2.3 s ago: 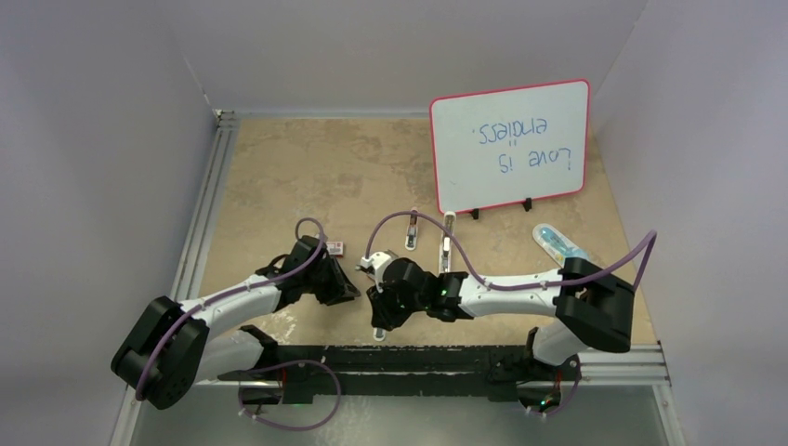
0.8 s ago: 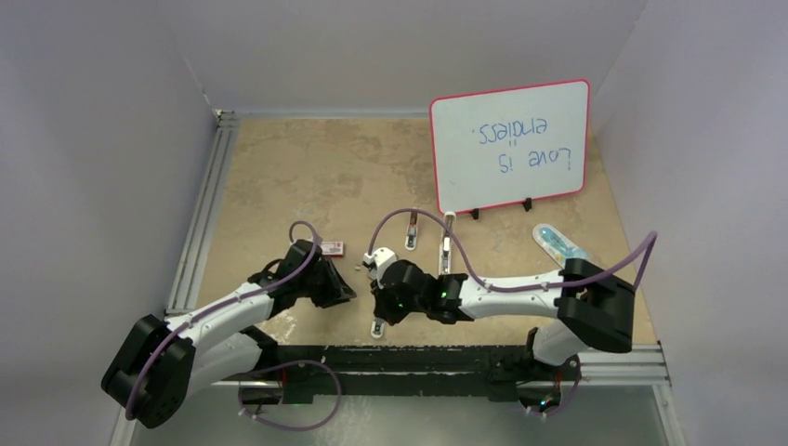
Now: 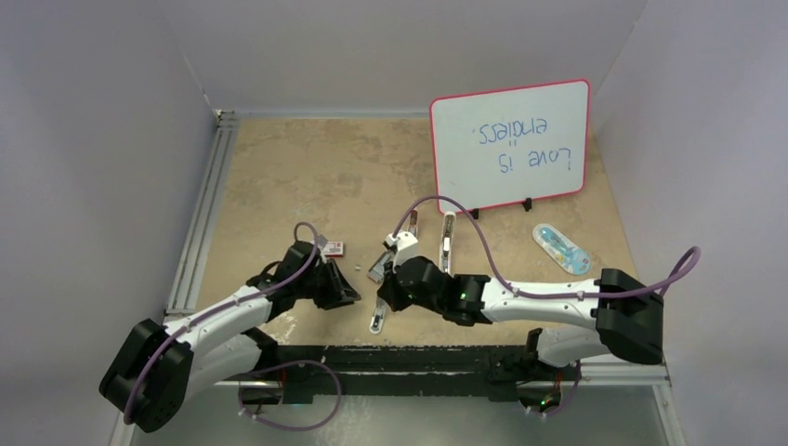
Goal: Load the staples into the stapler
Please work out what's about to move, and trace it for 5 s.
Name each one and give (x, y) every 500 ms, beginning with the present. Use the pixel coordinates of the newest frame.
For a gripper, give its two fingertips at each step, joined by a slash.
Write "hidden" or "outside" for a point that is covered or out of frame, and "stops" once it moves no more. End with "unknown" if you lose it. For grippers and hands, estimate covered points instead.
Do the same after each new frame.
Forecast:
small silver staple strip: (382, 270) (382, 270) (382, 270) (382, 270) (382, 270) (382, 270) (381, 273) (392, 264) (409, 262) (425, 285) (434, 310)
robot's left gripper: (354, 299)/(359, 296) (358, 288)/(368, 284) (373, 281)/(380, 281) (382, 279)/(384, 279) (383, 282)/(384, 282) (382, 281)/(383, 281) (379, 278)/(380, 278) (383, 271)/(384, 270) (409, 259)/(411, 259) (426, 283)/(428, 283) (433, 305)/(436, 305)
robot's right gripper: (379, 291)/(379, 291) (386, 275)/(386, 275) (386, 264)/(386, 264) (383, 270)/(383, 270) (383, 272)/(383, 272) (389, 253)/(389, 253) (390, 253)/(393, 253) (398, 249)/(410, 250) (426, 255)/(436, 260) (441, 256)/(451, 262) (453, 264)/(463, 270)

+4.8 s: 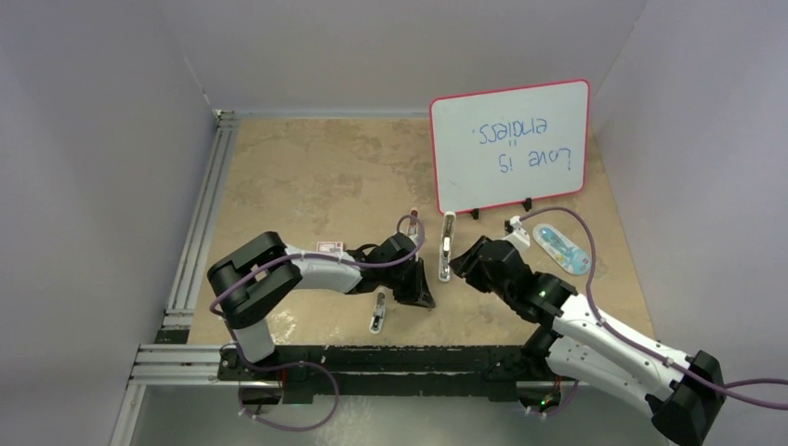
small silver staple strip: (433, 309) (435, 310) (436, 311) (436, 312) (436, 312) (436, 312) hidden hidden (410, 228) (405, 232) (404, 233)
robot's left gripper: (432, 304)/(434, 304) (430, 304)/(437, 303) (420, 279)/(429, 279) (386, 268)/(399, 267) (375, 267)/(387, 265) (374, 268)/(387, 266) (373, 267)/(391, 265) (393, 258)/(401, 257) (404, 249)/(404, 250) (407, 236)/(404, 235) (406, 234)/(404, 233)
robot's right gripper: (451, 262)/(462, 269) (452, 267)/(462, 273) (445, 285)/(456, 290) (420, 300)/(435, 305) (429, 302)/(440, 307) (432, 307)/(439, 310) (431, 299)/(434, 300) (420, 237)/(422, 238) (410, 224)/(411, 224) (404, 228)/(405, 228) (404, 228)/(404, 228)

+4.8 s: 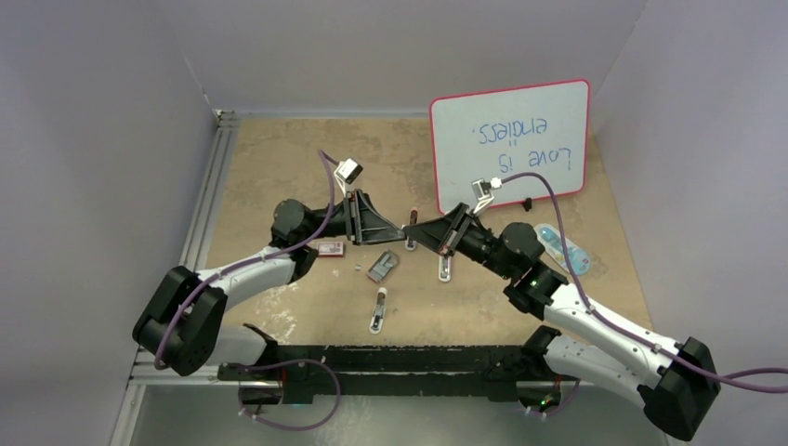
small silver staple strip: (404, 233) (404, 233) (401, 234) (388, 238) (372, 246) (374, 256) hidden hidden hidden hidden hidden
small brown and white stapler: (412, 229) (412, 229) (412, 229) (412, 229) (412, 229) (412, 229) hidden (419, 248) stops
robot's left gripper: (406, 234)/(405, 233) (405, 236)/(403, 235) (404, 237)/(403, 237) (394, 245)/(395, 245) (370, 250)/(373, 250) (374, 260)/(377, 260) (378, 269)/(382, 269) (378, 277)/(382, 277) (398, 283)/(403, 284) (413, 316)/(417, 318) (412, 319)/(424, 323)
robot's right gripper: (404, 228)/(404, 229) (404, 229)/(404, 229) (403, 228)/(404, 229) (412, 220)/(422, 229) (408, 229)/(429, 235) (403, 229)/(421, 233) (414, 237)/(422, 238) (410, 248)/(425, 249) (436, 235)/(451, 241) (463, 251)/(477, 260) (470, 253)/(484, 263)

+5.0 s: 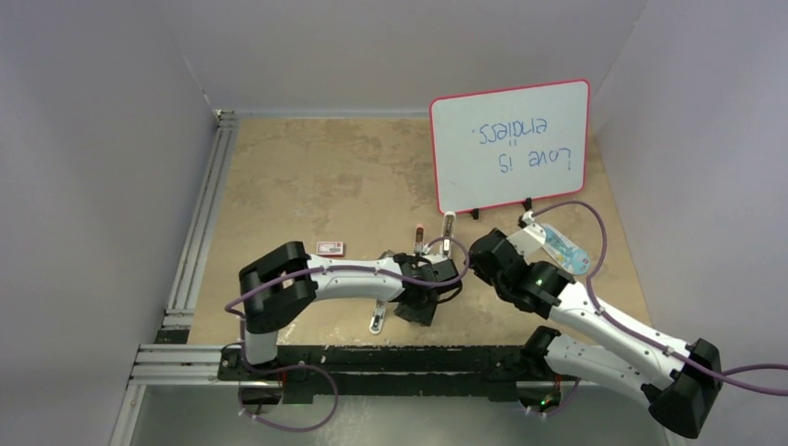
robot's left gripper: (412, 319)/(424, 323) (389, 260)/(402, 261) (350, 244)/(364, 244) (348, 243)/(362, 243) (348, 243)/(362, 243) (347, 243)/(361, 243) (335, 242)/(348, 240) stops
robot's right gripper: (470, 253)/(484, 263) (438, 276)/(454, 284) (404, 302)/(418, 307) (409, 310)/(422, 314) (414, 312)/(418, 314) (417, 293)/(419, 294) (427, 239)/(430, 239) (419, 238)/(421, 238) (418, 243)/(420, 243) stops

